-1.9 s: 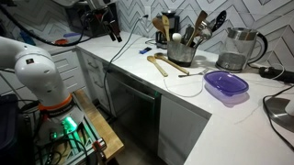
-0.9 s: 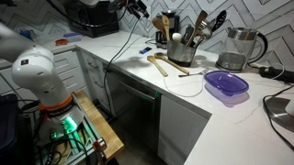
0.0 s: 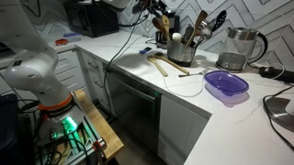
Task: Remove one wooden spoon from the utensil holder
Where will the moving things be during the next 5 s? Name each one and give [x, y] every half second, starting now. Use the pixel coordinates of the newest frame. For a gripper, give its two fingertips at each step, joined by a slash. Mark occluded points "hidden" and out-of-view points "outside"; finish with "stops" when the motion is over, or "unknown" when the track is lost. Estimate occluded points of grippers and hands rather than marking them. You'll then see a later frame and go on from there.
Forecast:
light wooden slotted spoon: [168, 36] [168, 36] [168, 36] [168, 35] [169, 33] [169, 23] [168, 19] [162, 17] [156, 16] [148, 25] [145, 37]
gripper: [168, 15]/[160, 18] [167, 17]/[160, 20] [168, 16]/[163, 18] [167, 18]/[166, 18] [168, 13]/[168, 14] [167, 2]/[167, 3] outside outside outside [138, 0]/[138, 1] [137, 20]/[137, 21]

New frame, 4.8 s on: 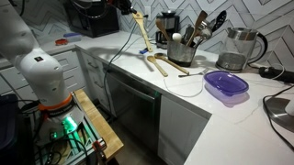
light wooden slotted spoon: [143, 31] [146, 45] [146, 51] [146, 51] [145, 53] [146, 55] [147, 58] [146, 60] [146, 61] stops
gripper: [136, 12]/[136, 13] [139, 29]/[139, 30] [138, 35]/[138, 35] [138, 35]/[137, 36] [136, 38]/[136, 39] [136, 43]/[136, 44] [137, 47]/[137, 48] [137, 48]/[136, 51] [137, 46]/[135, 55] [139, 48]/[136, 56] [140, 47]/[135, 52]

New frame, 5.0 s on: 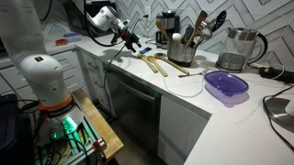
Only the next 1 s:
gripper: [140, 47]/[135, 52] [137, 45]/[131, 48] [135, 36]/[129, 36]

